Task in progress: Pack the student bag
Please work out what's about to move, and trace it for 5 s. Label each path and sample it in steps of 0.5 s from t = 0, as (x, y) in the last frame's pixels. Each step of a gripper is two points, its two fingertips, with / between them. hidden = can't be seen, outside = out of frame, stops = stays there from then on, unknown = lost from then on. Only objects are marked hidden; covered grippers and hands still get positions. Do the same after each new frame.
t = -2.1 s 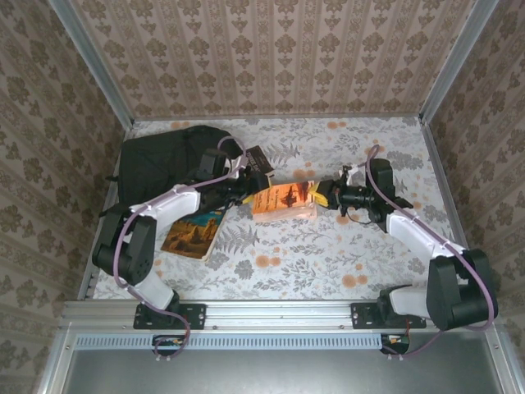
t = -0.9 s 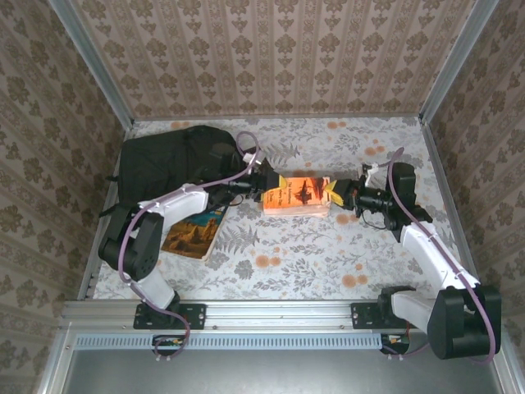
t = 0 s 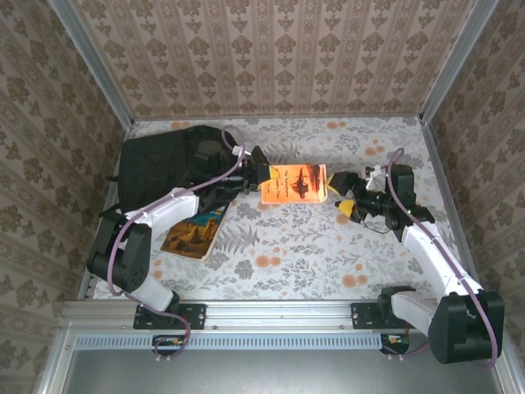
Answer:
orange paperback book: (294, 184) (300, 187) (304, 190) (308, 198) (313, 207) (317, 216) (317, 218) (321, 212) (326, 207) stops
dark Three Days to See book: (244, 170) (244, 170) (244, 170) (244, 170) (244, 170) (244, 170) (244, 170) (247, 170) (250, 171) (253, 172) (257, 173)
black backpack: (180, 176) (180, 176) (180, 176) (180, 176) (180, 176) (180, 176) (180, 176) (196, 186) (212, 196) (217, 201) (221, 205)
robot's left gripper: (277, 179)/(278, 177) (283, 181)/(284, 179) (279, 183)/(282, 179) (218, 155)/(243, 146) (220, 158)/(242, 154) (227, 164)/(247, 162) (236, 165)/(236, 165) (224, 155)/(224, 155) (257, 192)/(257, 192) (261, 217)/(273, 221) (269, 215)/(286, 224)
robot's right gripper: (325, 184)/(335, 203) (313, 179)/(319, 194) (316, 183)/(317, 186) (331, 194)/(334, 197) (331, 205)/(334, 208) (330, 210)/(332, 213) (329, 211)/(332, 214) (329, 209)/(332, 212) (331, 201)/(334, 203) (344, 204)/(348, 207) (338, 204)/(342, 207)

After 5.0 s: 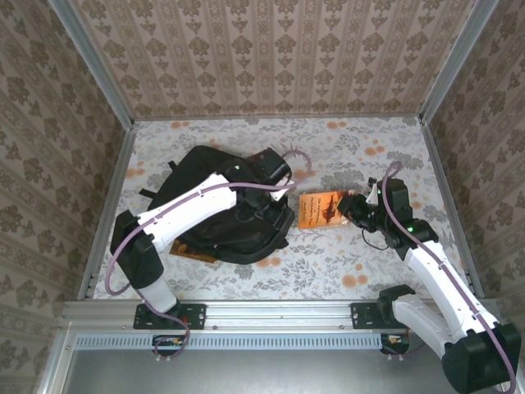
orange paperback book: (326, 209) (326, 213) (326, 215) (326, 215) (322, 206) (317, 197) (275, 195) (239, 187) (217, 186) (199, 185) hidden
black backpack: (221, 205) (220, 205) (220, 205) (220, 205) (220, 206) (220, 206) (217, 203) (215, 199) (200, 197) (188, 195) (187, 198)
robot's left gripper: (269, 216)/(286, 225) (263, 219)/(278, 232) (263, 221)/(278, 233) (266, 223)/(271, 228) (268, 224)/(268, 224) (233, 193)/(233, 193) (226, 178)/(226, 178) (228, 174)/(228, 174) (218, 162)/(219, 162) (211, 146)/(211, 146) (204, 153)/(210, 152)
robot's right gripper: (338, 204)/(342, 207) (338, 209)/(342, 211) (339, 210)/(342, 213) (339, 210)/(343, 212) (340, 208)/(344, 211) (331, 193)/(333, 196) (288, 188)/(292, 191) (251, 179)/(254, 182) (207, 170)/(214, 179) (208, 179)/(226, 188) (247, 163)/(265, 170)

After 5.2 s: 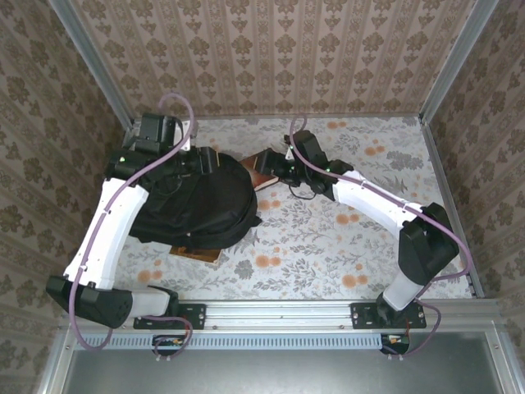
dark Three Days to See book: (258, 173) (258, 173) (256, 173) (271, 181) (291, 191) (303, 211) (314, 230) (317, 236) stops
robot's left gripper: (201, 162)/(215, 160) (219, 175)/(237, 175) (214, 177)/(231, 175) (215, 177)/(232, 175) (235, 185)/(252, 187) (269, 203)/(287, 206) (279, 219)/(297, 223) (287, 218)/(304, 221) (289, 218)/(304, 221) (296, 220)/(311, 221) (301, 221)/(315, 222)
robot's right gripper: (257, 166)/(275, 173) (276, 155)/(294, 164) (280, 167)/(290, 174) (283, 173)/(283, 173) (321, 192)/(321, 192) (352, 235)/(352, 235) (354, 247)/(354, 247) (350, 241)/(351, 243) (341, 226)/(345, 238) (344, 230)/(352, 243) (345, 237)/(352, 250)

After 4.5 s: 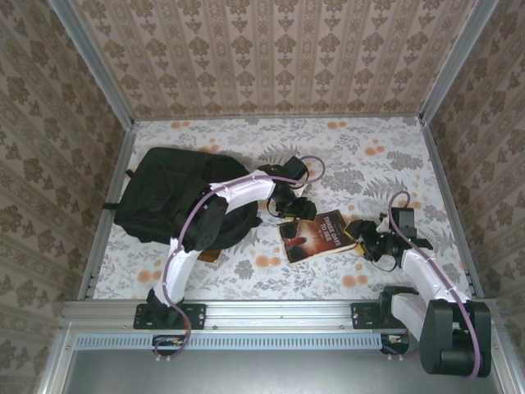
dark Three Days to See book: (317, 236) (316, 238) (315, 239) (316, 234) (310, 214) (308, 209) (306, 208) (301, 206) (288, 207) (279, 199) (275, 194)
robot's left gripper: (297, 220)/(311, 221) (302, 222)/(315, 223) (303, 222)/(316, 223) (291, 203)/(308, 203) (278, 196)/(294, 193) (291, 199)/(301, 194) (296, 187)/(297, 186) (294, 186)/(295, 185) (280, 184)/(281, 184) (279, 180)/(280, 179) (270, 173)/(271, 172)
robot's right gripper: (345, 231)/(353, 244) (345, 236)/(351, 249) (347, 232)/(348, 234) (348, 223)/(349, 225) (343, 200)/(343, 202) (340, 192)/(340, 194) (343, 197)/(343, 199) (338, 196)/(345, 211) (326, 196)/(339, 205) (299, 182)/(311, 184) (294, 178)/(295, 181)

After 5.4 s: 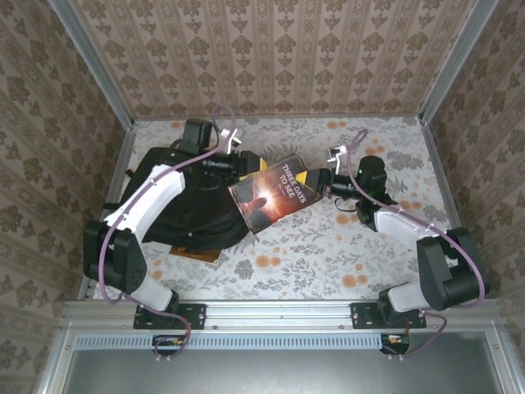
dark Three Days to See book: (275, 193) (284, 181) (287, 178) (284, 176) (294, 185) (291, 181) (301, 185) (310, 193) (319, 201) (326, 208) (325, 208)
robot's left gripper: (259, 173)/(266, 168) (259, 176)/(264, 168) (263, 168)/(264, 167) (261, 165)/(262, 164) (271, 171)/(272, 171) (266, 168)/(267, 168) (250, 169)/(259, 166) (241, 195)/(258, 200) (235, 203)/(252, 211) stops
robot's right gripper: (297, 177)/(298, 178) (309, 171)/(309, 173) (313, 170)/(319, 180) (321, 169)/(331, 182) (313, 169)/(317, 178) (315, 171)/(316, 174) (325, 176)/(326, 177) (344, 194)/(346, 196) (347, 199)/(348, 200) stops

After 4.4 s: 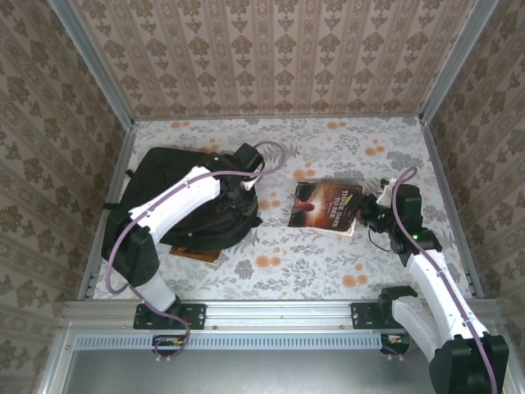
dark Three Days to See book: (326, 208) (325, 208) (325, 208) (324, 209) (324, 209) (308, 203) (276, 200) (245, 196) (218, 192) (211, 182) (203, 172)
black backpack: (187, 199) (187, 199) (187, 199) (187, 199) (187, 199) (199, 201) (202, 201) (205, 202) (207, 200) (202, 189) (197, 178)
teal book with desert landscape cover: (203, 231) (203, 231) (203, 231) (203, 231) (203, 231) (214, 234) (218, 236) (221, 238) stops
robot's left gripper: (237, 203)/(247, 208) (236, 203)/(247, 209) (237, 206)/(250, 214) (231, 204)/(244, 212) (238, 209)/(238, 209) (230, 189)/(231, 189) (224, 185)/(224, 185) (228, 185)/(228, 185) (225, 177)/(225, 177) (216, 170)/(216, 170) (192, 134)/(192, 134)
robot's right gripper: (346, 201)/(348, 202) (346, 201)/(347, 202) (345, 201)/(347, 203) (345, 202)/(346, 204) (345, 201)/(346, 203) (329, 194)/(330, 195) (308, 172)/(309, 174) (273, 192)/(275, 194) (228, 184)/(230, 186) (217, 179)/(233, 189) (268, 152)/(286, 162)

